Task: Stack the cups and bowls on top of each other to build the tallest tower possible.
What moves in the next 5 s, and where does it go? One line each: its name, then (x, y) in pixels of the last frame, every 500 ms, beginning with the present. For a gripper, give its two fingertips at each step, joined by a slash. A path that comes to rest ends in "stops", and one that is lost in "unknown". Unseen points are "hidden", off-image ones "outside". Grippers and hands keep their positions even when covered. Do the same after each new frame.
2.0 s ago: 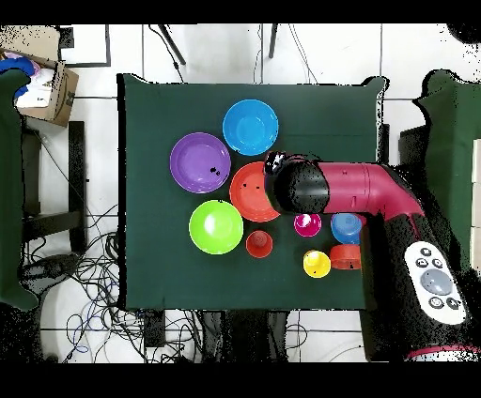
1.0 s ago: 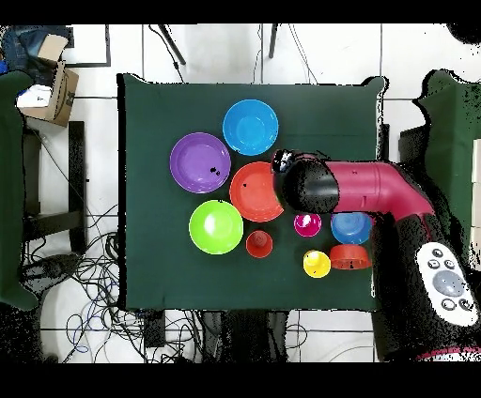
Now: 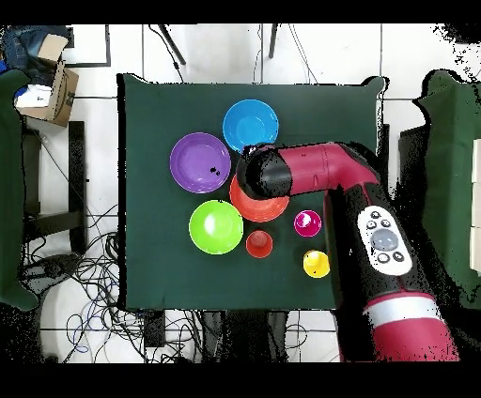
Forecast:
gripper: (260, 149)/(276, 150) (260, 154)/(275, 155) (270, 158)/(285, 159) (276, 163)/(290, 164) (274, 164)/(287, 165) (273, 162)/(286, 162) (272, 160)/(285, 161) (267, 157)/(281, 158) (254, 151)/(268, 152) (245, 153)/(259, 153) (235, 151)/(249, 150)

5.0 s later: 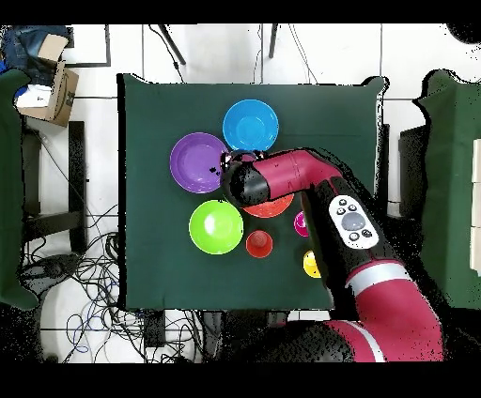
gripper: (235, 151)/(249, 150) (248, 146)/(263, 145) (268, 140)/(283, 141) (277, 140)/(292, 141) (282, 143)/(296, 144) (281, 152)/(295, 153) (286, 167)/(300, 169) (284, 175)/(298, 177) (258, 180)/(272, 176) (248, 181)/(261, 176) (255, 186)/(268, 181)

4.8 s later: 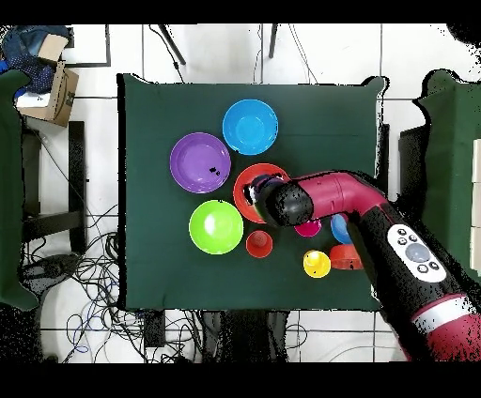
gripper: (253, 185)/(266, 180) (262, 190)/(276, 186) (262, 194)/(275, 188) (263, 202)/(275, 196) (272, 204)/(285, 198) (273, 204)/(286, 198) (268, 205)/(281, 199) (243, 199)/(255, 191) (211, 197)/(223, 189) (198, 205)/(210, 196) (202, 216)/(213, 207)

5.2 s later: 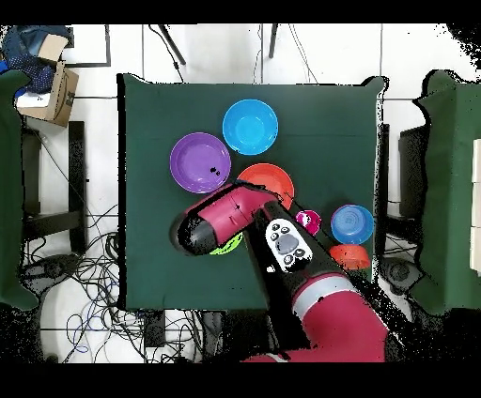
gripper: (204, 217)/(215, 208) (217, 221)/(230, 215) (225, 220)/(239, 217) (238, 218)/(252, 215) (247, 221)/(261, 219) (246, 230)/(260, 228) (244, 231)/(257, 229) (246, 231)/(259, 228) (245, 231)/(258, 228) (243, 229)/(257, 227) (240, 227)/(254, 224)

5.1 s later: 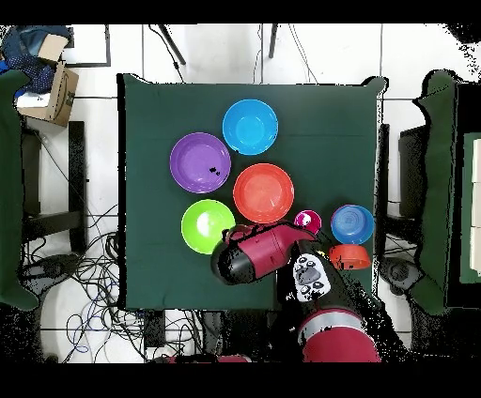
lime green bowl: (208, 226) (207, 226) (207, 225) (207, 225) (207, 225) (207, 225) (208, 224) (216, 227) (218, 228) (214, 228) (209, 229)
gripper: (240, 227)/(254, 224) (239, 226)/(253, 224) (236, 220)/(250, 219) (233, 214)/(248, 213) (231, 214)/(245, 213) (222, 219)/(236, 217) (218, 226)/(232, 223) (225, 228)/(238, 226) (227, 234)/(240, 232) (229, 232)/(242, 230) (230, 228)/(243, 226)

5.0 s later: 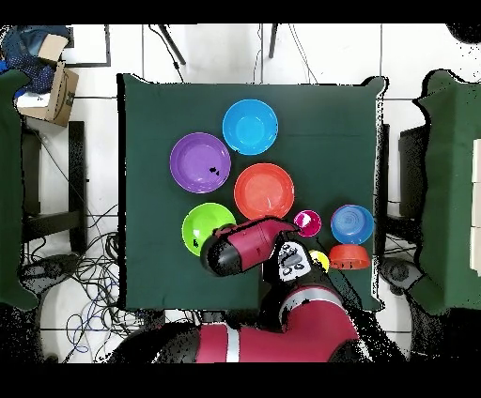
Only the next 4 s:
lime green bowl: (209, 229) (208, 229) (206, 231) (208, 238) (203, 231) (203, 230) (204, 222) (208, 202) (213, 190)
gripper: (230, 228)/(243, 226) (229, 227)/(242, 226) (227, 225)/(240, 224) (223, 222)/(236, 220) (220, 219)/(230, 217) (221, 216)/(225, 215) (221, 212)/(225, 211) (233, 197)/(233, 197) (241, 184)/(241, 184)

